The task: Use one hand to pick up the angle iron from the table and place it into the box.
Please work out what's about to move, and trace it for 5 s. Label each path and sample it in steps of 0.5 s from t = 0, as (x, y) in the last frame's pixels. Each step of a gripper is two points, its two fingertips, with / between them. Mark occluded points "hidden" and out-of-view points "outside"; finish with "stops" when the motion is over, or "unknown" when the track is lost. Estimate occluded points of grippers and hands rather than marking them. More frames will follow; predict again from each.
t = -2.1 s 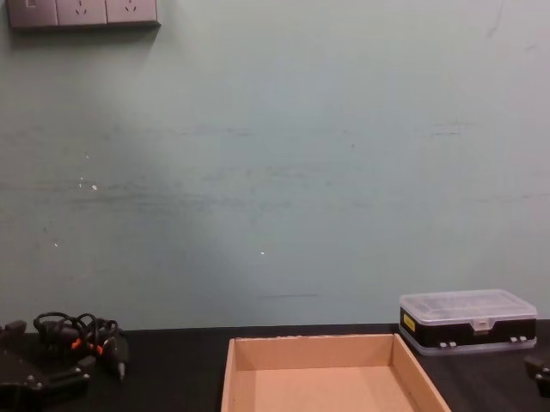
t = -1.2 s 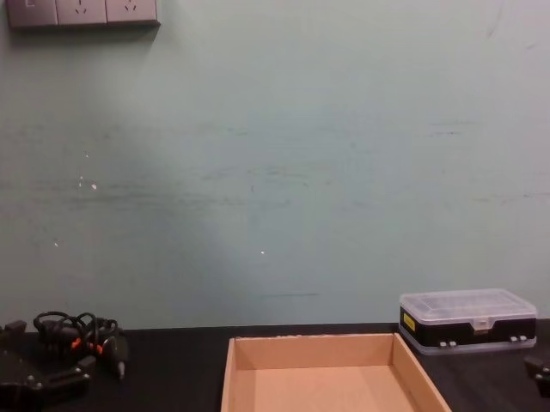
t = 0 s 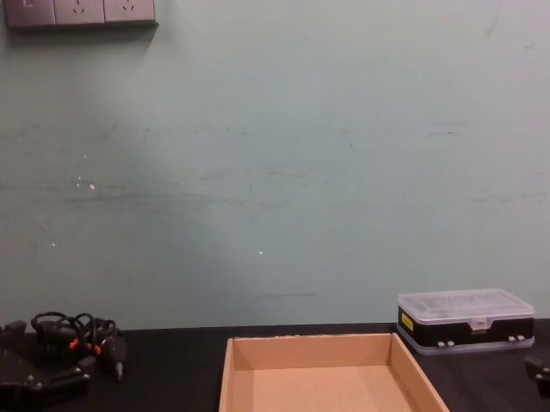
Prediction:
robot's right gripper: (532, 367)/outside (546, 332)/outside (548, 323)/outside outside outside outside outside outside outside outside outside

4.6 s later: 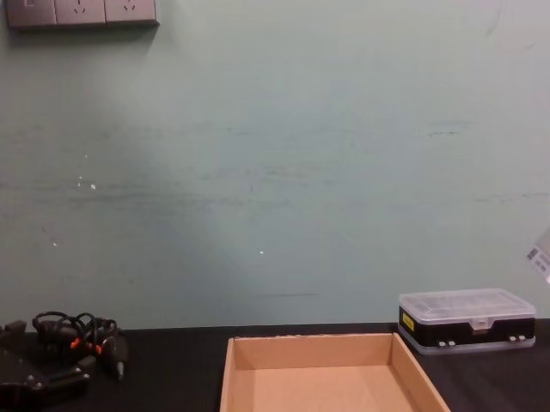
silver angle bracket: hidden hidden (392, 333) (375, 342) (367, 377) (349, 398) (335, 402) (329, 402) stops
robot's right gripper: outside outside/(412, 396) (356, 306)/(374, 286) (339, 323)/(361, 307) (337, 357)/(359, 341) (336, 374)/(362, 353) (328, 368)/(373, 332) (348, 346)/(391, 304) (391, 380)/(421, 319) outside/(428, 380) outside

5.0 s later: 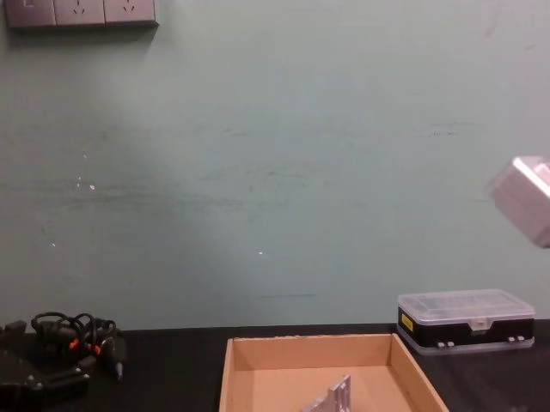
silver angle bracket: hidden hidden hidden hidden hidden hidden hidden hidden (274, 358) (269, 388) (283, 399)
robot's right gripper: outside outside outside outside outside outside (389, 318)/(395, 315) (334, 304)/(340, 300) (278, 337)/(283, 333) (272, 373)/(278, 369) (276, 378)/(289, 367)

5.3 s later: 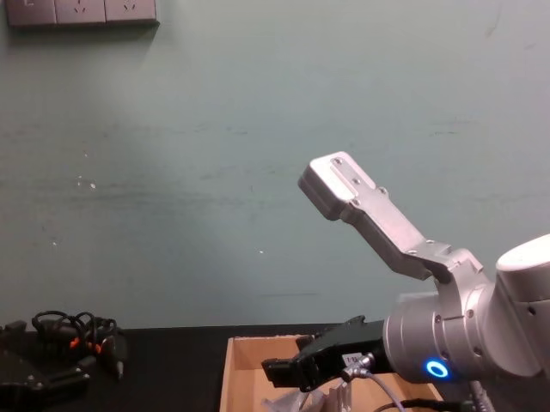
robot's right gripper: (269, 370)/(298, 350) (269, 357)/(323, 321) (299, 344)/(358, 305) (308, 403)/(367, 354) outside outside outside outside outside outside outside

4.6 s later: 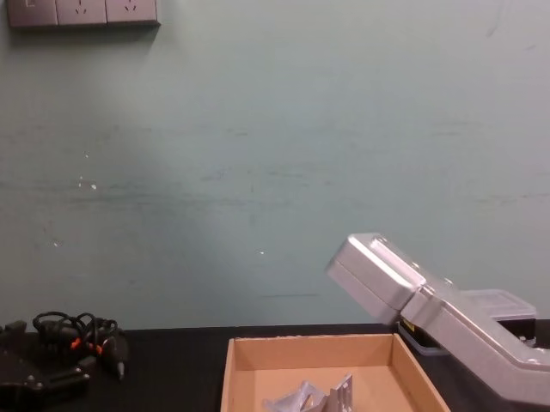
silver angle bracket: (296, 404) (295, 404) (295, 404) (295, 404) (295, 404) (294, 404) (291, 404) (285, 406) stops
silver angle bracket: hidden hidden (364, 402) (406, 371) (398, 384) (386, 402) (393, 410) (389, 410) stops
robot's right gripper: outside outside (376, 383)/(382, 379) (432, 339)/(437, 335) (409, 364)/(414, 360) (389, 375)/(394, 372) (383, 378)/(391, 372) (373, 376)/(403, 354) (370, 351)/(421, 310) (425, 318)/(479, 271) (464, 319)/(520, 270)

